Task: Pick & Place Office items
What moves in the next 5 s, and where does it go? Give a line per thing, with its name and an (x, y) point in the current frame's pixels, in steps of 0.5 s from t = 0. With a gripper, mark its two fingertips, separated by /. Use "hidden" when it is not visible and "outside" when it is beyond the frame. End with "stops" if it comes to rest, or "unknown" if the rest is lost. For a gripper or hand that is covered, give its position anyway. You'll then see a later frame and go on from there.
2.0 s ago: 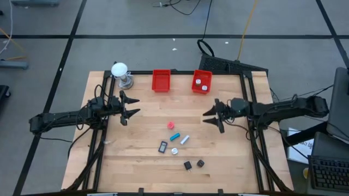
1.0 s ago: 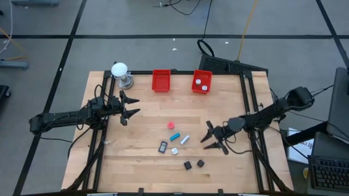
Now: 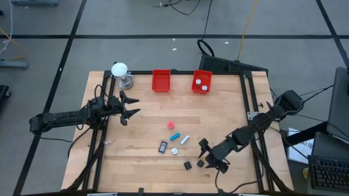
black die: (200, 163) (200, 163) (200, 163) (199, 162) (198, 161) (198, 161) (198, 161) (199, 160) (199, 153) (200, 143) (199, 132)
robot's right gripper: (206, 168)/(199, 160) (204, 169)/(197, 161) (203, 167)/(196, 159) (200, 164)/(196, 157) (199, 164)/(195, 157) (198, 163)/(196, 158) (198, 163)/(196, 158) (199, 162)/(196, 157) (200, 155)/(198, 150) (201, 144)/(200, 139) (200, 134)/(199, 129)

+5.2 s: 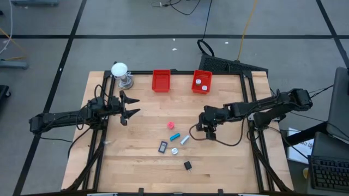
black die: (199, 128) (200, 118) (200, 107) hidden hidden hidden hidden hidden hidden hidden hidden
robot's right gripper: (199, 129)/(198, 124) (198, 113)/(199, 109) (199, 106)/(201, 102) (200, 98)/(203, 95) (203, 89)/(205, 86) (206, 79)/(209, 76) (201, 75)/(204, 72) (198, 78)/(201, 75) (197, 78)/(200, 75) (196, 79)/(199, 77) (196, 80)/(199, 77)

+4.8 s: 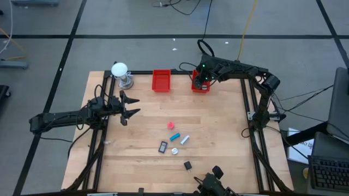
robot's right gripper: (196, 80)/(199, 77) (196, 81)/(199, 77) (194, 77)/(198, 73) (189, 82)/(192, 77) (188, 117)/(188, 111) (201, 139)/(200, 133) (214, 137)/(212, 132) (220, 134)/(218, 129) (220, 135)/(218, 130) (219, 134)/(217, 129) (218, 128)/(217, 122)

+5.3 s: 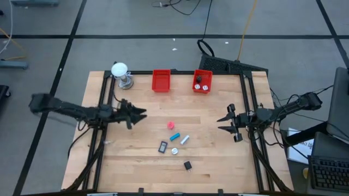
pink die: (171, 125) (171, 125) (171, 125) (171, 125) (171, 125) (172, 125) (173, 127) (175, 129) (178, 130) (179, 132) (179, 134)
robot's left gripper: (147, 111)/(148, 116) (168, 125)/(171, 132) (165, 124)/(171, 129) (170, 123)/(175, 129) (171, 123)/(176, 129) (172, 124)/(175, 128) (174, 126)/(176, 131) (181, 125)/(183, 130) (182, 128)/(183, 134) (181, 130)/(182, 136) (182, 132)/(183, 137)
robot's right gripper: (218, 128)/(217, 123) (218, 128)/(217, 123) (218, 128)/(217, 123) (218, 128)/(217, 123) (217, 128)/(216, 123) (217, 128)/(216, 123) (211, 123)/(211, 118) (195, 129)/(194, 120) (182, 138)/(179, 128) stops

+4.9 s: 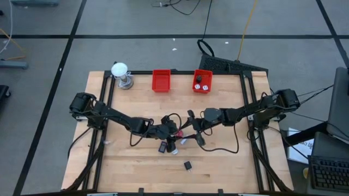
pink die: (179, 133) (180, 134) (181, 133) (181, 131) (183, 123) (192, 97) (201, 71) (203, 71) (203, 72) (204, 74) (203, 75)
robot's left gripper: (181, 131)/(182, 137) (183, 132)/(184, 138) (184, 131)/(185, 137) (183, 129)/(185, 137) (174, 121)/(176, 132) (160, 111)/(164, 121) (156, 107)/(160, 115) stops
robot's right gripper: (182, 138)/(179, 130) (182, 137)/(179, 130) (181, 135)/(179, 128) (181, 134)/(179, 129) (184, 125)/(183, 120) (190, 93)/(192, 88) (200, 72)/(203, 70) (201, 72)/(204, 69) (201, 72)/(204, 70) (202, 76)/(205, 73) (202, 77)/(205, 74)

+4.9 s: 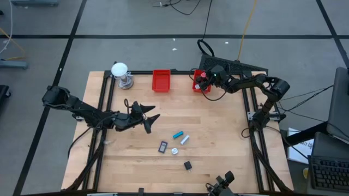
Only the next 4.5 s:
robot's left gripper: (156, 107)/(160, 114) (156, 107)/(160, 114) (156, 107)/(160, 114) (156, 107)/(160, 114) (166, 127)/(167, 137) (166, 146)/(170, 154) (158, 144)/(163, 152) (143, 135)/(149, 142) (141, 132)/(142, 142) (145, 134)/(147, 143)
robot's right gripper: (202, 77)/(205, 74) (201, 77)/(206, 72) (202, 88)/(205, 82) (211, 117)/(208, 110) (212, 121)/(209, 114) (212, 121)/(209, 114) (211, 120)/(209, 113) stops

